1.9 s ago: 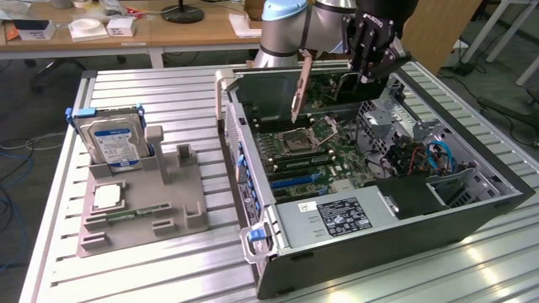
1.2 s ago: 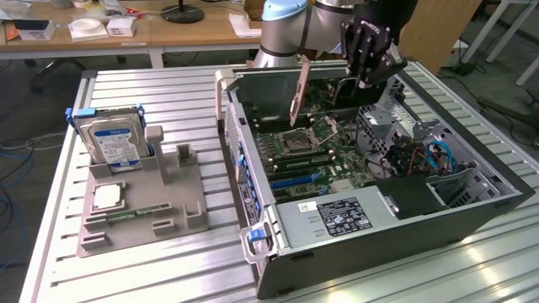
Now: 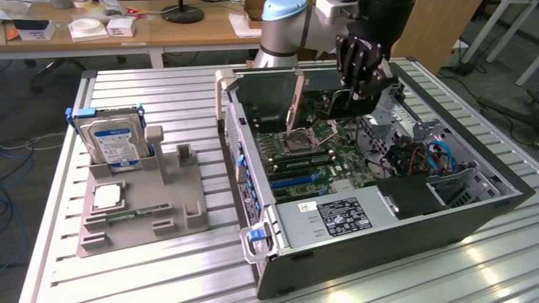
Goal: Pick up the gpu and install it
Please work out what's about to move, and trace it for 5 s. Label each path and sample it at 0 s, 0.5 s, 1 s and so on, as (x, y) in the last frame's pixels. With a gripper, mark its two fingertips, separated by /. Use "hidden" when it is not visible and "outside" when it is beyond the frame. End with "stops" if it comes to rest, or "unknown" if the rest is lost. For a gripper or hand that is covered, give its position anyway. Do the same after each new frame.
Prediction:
graphics card: (333, 104) (330, 107) (327, 110) (325, 111) (322, 115) (319, 119) (316, 122) (314, 126) (312, 129) (310, 133) (308, 136)
gripper: (345, 102)/(350, 108) (342, 105)/(347, 112) (341, 106)/(346, 112) (338, 108)/(343, 114) (334, 112)/(339, 118) (333, 115)/(337, 121) (330, 119)/(335, 126) (325, 123)/(329, 130) (322, 127)/(326, 134) (321, 130)/(325, 137) (321, 134)/(325, 140)

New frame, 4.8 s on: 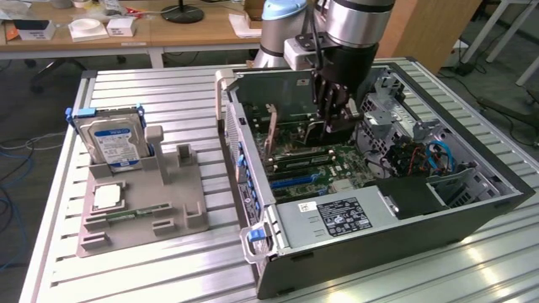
graphics card: (309, 135) (307, 139) (305, 143) (302, 146) (302, 148) (301, 151) (299, 156) (298, 161) stops
gripper: (321, 132)/(325, 139) (321, 136)/(325, 143) (318, 140)/(322, 147) (315, 143)/(319, 150) (314, 145)/(318, 152) (314, 147)/(317, 154) (313, 150)/(316, 157) (309, 159)/(312, 165) stops

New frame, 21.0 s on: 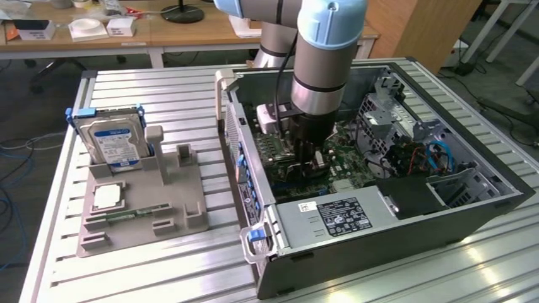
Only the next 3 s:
gripper: (299, 167)/(304, 179) (300, 165)/(305, 177) (301, 162)/(306, 174) (302, 158)/(307, 170) (303, 156)/(309, 168) (304, 156)/(308, 163) (306, 160)/(306, 160)

